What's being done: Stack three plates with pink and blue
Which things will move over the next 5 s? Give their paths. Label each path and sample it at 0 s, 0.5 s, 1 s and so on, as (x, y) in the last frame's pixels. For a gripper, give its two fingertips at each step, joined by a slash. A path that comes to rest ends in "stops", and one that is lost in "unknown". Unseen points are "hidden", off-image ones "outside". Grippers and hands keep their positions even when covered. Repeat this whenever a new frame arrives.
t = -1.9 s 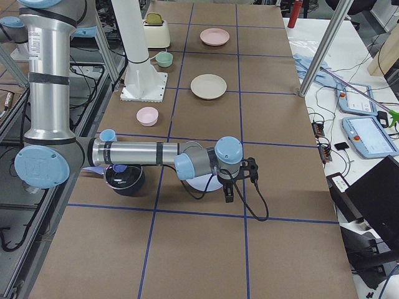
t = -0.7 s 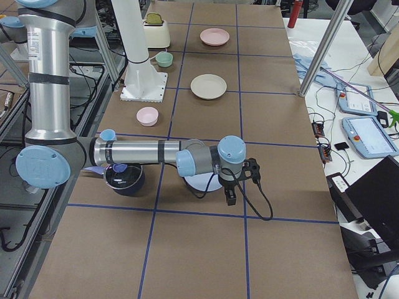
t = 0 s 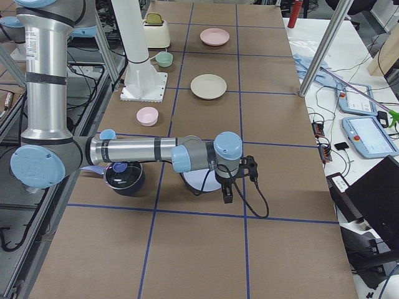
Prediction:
robot's left gripper: outside/(223, 0) outside/(226, 2) outside/(225, 1) outside/(225, 1) outside/(225, 1) outside/(226, 2) (227, 2)/(224, 6) (224, 13)/(222, 16) (220, 22)/(218, 25) (218, 25)/(215, 28) (218, 27)/(215, 30)
robot's right gripper: (223, 178)/(227, 199) (222, 177)/(225, 198) (218, 180)/(220, 201) (216, 181)/(218, 202) (216, 179)/(218, 199) (215, 176)/(218, 197) stops

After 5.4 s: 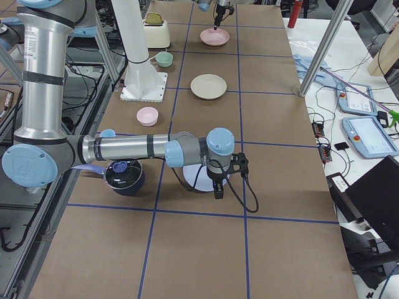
pink plate: (214, 37) (214, 37) (214, 38) (214, 41) (215, 47) (211, 57) (208, 67) (208, 72) (208, 77) (208, 81) (208, 84)
robot's left gripper: (218, 29)/(215, 32) (217, 31)/(215, 34) (216, 34)/(216, 34) (218, 32)/(217, 32) (217, 37)/(217, 37) (211, 53)/(211, 53) (207, 61)/(207, 61) (208, 67)/(208, 67) (209, 70)/(209, 70) stops

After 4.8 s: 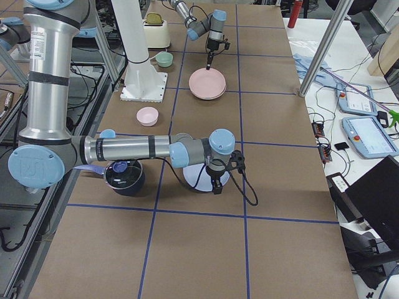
blue plate: (206, 171) (206, 171) (206, 171) (206, 171) (206, 171) (206, 171) (207, 168) (211, 151) (216, 133) (217, 111) (213, 85)
robot's left gripper: (208, 71)/(208, 71) (209, 69)/(209, 70) (215, 61)/(215, 62) (216, 60)/(216, 61) (217, 60)/(216, 61) (217, 60)/(217, 60) (217, 59)/(217, 60) (217, 59)/(217, 60) (218, 57)/(218, 57) (220, 51)/(219, 51) (224, 44)/(222, 45)
robot's right gripper: (210, 171)/(215, 190) (209, 174)/(213, 193) (211, 180)/(213, 199) (212, 179)/(213, 197) (210, 179)/(211, 197) (209, 181)/(210, 198) (208, 189)/(209, 194) (211, 183)/(211, 185) (215, 157)/(215, 159) (218, 123)/(218, 124) (209, 100)/(208, 101)

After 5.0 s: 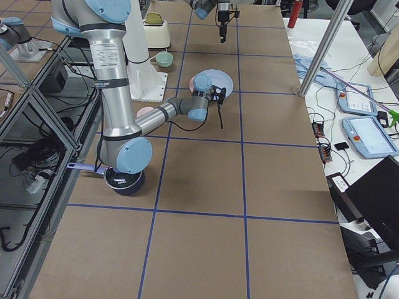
blue plate: (213, 85) (210, 81) (207, 79) (207, 83) stops
robot's left gripper: (224, 44)/(222, 45) (224, 43)/(223, 44) (224, 43)/(223, 44) (224, 43)/(223, 44) (224, 43)/(223, 44) (224, 42)/(222, 43) (227, 33)/(224, 35) (228, 21)/(224, 24) (230, 7)/(226, 11) (230, 2)/(226, 6) (229, 1)/(225, 5)
robot's right gripper: (209, 100)/(209, 101) (203, 92)/(202, 92) (202, 91)/(202, 92) (202, 92)/(202, 93) (203, 90)/(201, 96) (211, 91)/(206, 104) (217, 111)/(213, 125) (216, 141)/(216, 157) (219, 172)/(220, 190) (217, 189)/(219, 210) (215, 191)/(216, 213)

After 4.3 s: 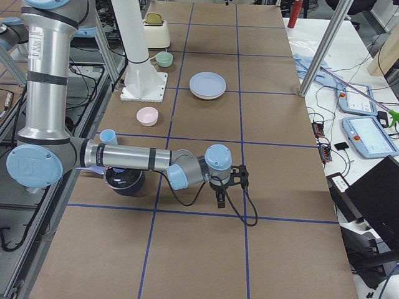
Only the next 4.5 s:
robot's left gripper: (230, 3)/(227, 7) (229, 2)/(226, 6) (229, 1)/(224, 5) outside outside stops
robot's right gripper: (219, 184)/(221, 204) (216, 191)/(217, 212) (215, 191)/(216, 213) (218, 188)/(219, 209) (214, 181)/(215, 202) (209, 184)/(209, 205) (208, 183)/(208, 204) (206, 184)/(206, 205) (206, 181)/(206, 202) (209, 178)/(209, 199)

